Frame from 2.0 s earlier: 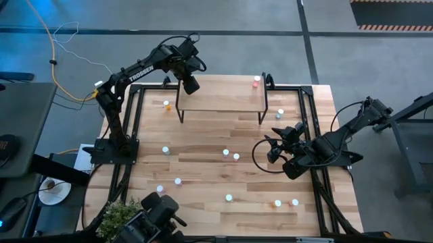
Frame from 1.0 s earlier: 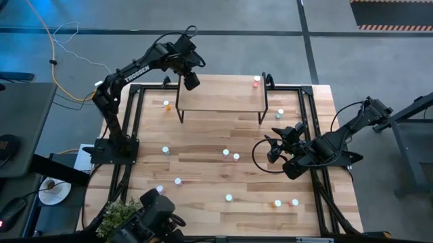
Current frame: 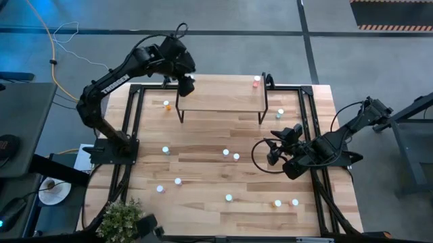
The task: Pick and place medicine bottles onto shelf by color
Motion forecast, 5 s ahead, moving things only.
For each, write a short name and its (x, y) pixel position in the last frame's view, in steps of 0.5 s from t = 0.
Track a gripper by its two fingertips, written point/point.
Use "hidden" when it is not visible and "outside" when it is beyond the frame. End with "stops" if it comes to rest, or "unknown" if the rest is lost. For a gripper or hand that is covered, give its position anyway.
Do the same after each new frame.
robot's left gripper: (191, 74)/(194, 82) (191, 102)/(193, 112) (191, 126)/(192, 135) (193, 148)/(193, 159) (188, 161)/(188, 172) stops
robot's right gripper: (264, 138)/(270, 132) (262, 147)/(268, 140) (258, 160)/(262, 152) (250, 175)/(253, 166) (244, 186)/(246, 177) (239, 196)/(240, 186) (232, 209)/(234, 198) (228, 212)/(231, 200) (228, 210)/(232, 199) (229, 206)/(234, 196) (226, 201)/(232, 193)

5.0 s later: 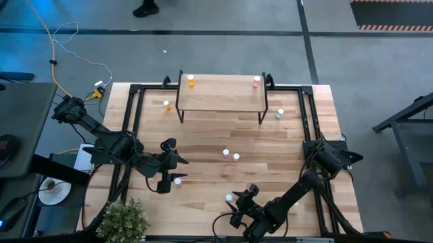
teal medicine bottle with white cap: (229, 198) (229, 198) (229, 197) (229, 197) (228, 191) (228, 177) (227, 163) (230, 133) (235, 95) (236, 87) (237, 88)
robot's left gripper: (188, 164)/(187, 175) (188, 164)/(187, 175) (188, 164)/(187, 175) (188, 164)/(187, 175) (189, 164)/(187, 174) (183, 156)/(182, 167) (180, 151)/(179, 162) stops
robot's right gripper: (226, 201)/(232, 193) (226, 200)/(230, 194) (227, 198)/(229, 195) (227, 198)/(229, 194) (226, 196)/(228, 192) (224, 189)/(226, 186) (222, 169)/(225, 166) (228, 131)/(232, 128) (233, 96)/(236, 93) (235, 87)/(238, 85) (236, 87)/(240, 85)

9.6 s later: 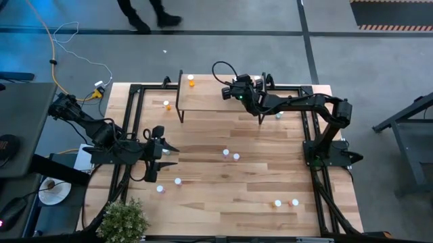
robot's left gripper: (179, 152)/(177, 163) (179, 152)/(177, 163) (179, 152)/(177, 163) (179, 152)/(177, 163) (179, 152)/(177, 163) (178, 152)/(177, 163) (174, 155)/(173, 166) (170, 163)/(169, 173) (172, 163)/(173, 173) (176, 173)/(179, 181) (178, 179)/(181, 188)
robot's right gripper: (233, 80)/(239, 78) (233, 80)/(240, 78) (233, 79)/(239, 78) (234, 78)/(240, 76) (234, 77)/(241, 75) (234, 96)/(240, 92) (236, 112)/(241, 107) (243, 117)/(248, 112) (252, 118)/(257, 113) stops

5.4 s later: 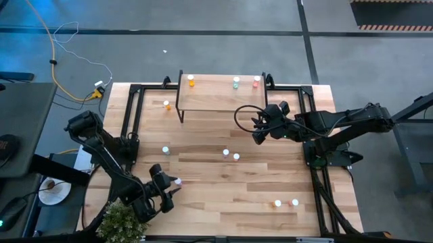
purple medicine bottle with white cap: (178, 182) (178, 182) (178, 182) (178, 182) (179, 181) (188, 167) (200, 138) (202, 102) (206, 80) (210, 79) (212, 84)
robot's left gripper: (177, 179)/(180, 188) (175, 177)/(178, 185) (176, 176)/(180, 184) (178, 175)/(181, 182) (180, 176)/(182, 181) (190, 163)/(193, 168) (204, 133)/(207, 138) (205, 97)/(208, 101) (206, 70)/(209, 74) (212, 76)/(214, 79) (213, 80)/(215, 84)

